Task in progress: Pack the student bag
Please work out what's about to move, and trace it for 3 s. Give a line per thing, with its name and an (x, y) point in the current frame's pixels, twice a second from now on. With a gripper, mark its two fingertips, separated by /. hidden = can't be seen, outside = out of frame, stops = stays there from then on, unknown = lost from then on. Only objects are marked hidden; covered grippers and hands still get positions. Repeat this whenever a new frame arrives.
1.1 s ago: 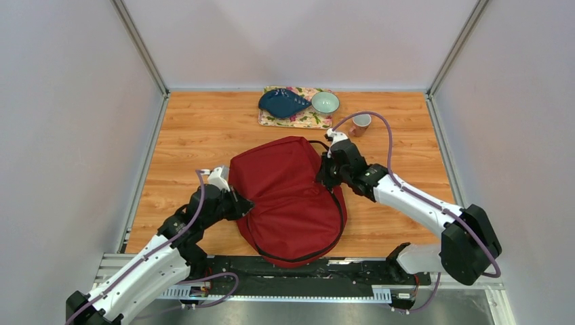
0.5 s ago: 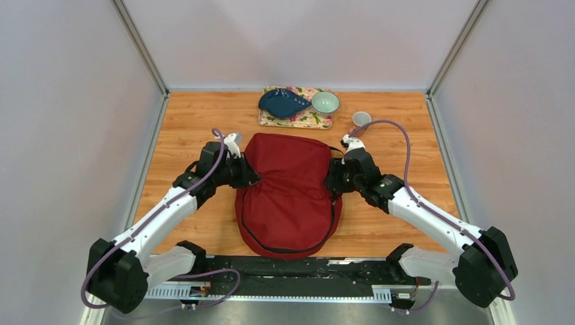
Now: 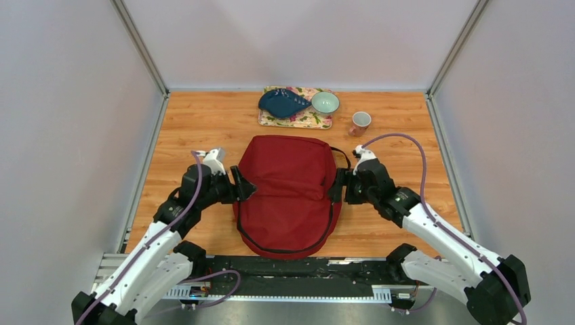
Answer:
robot's left gripper: (241, 189)/(256, 187) (249, 213)/(259, 210) (263, 184)/(274, 182) (233, 182)/(250, 179) (216, 193)/(236, 189) (206, 191)/(226, 186) (203, 189)/(223, 183)
robot's right gripper: (328, 193)/(346, 193) (322, 206)/(336, 207) (321, 186)/(336, 188) (349, 170)/(369, 175) (355, 175)/(376, 180) (354, 174)/(376, 180) (359, 165)/(381, 171)

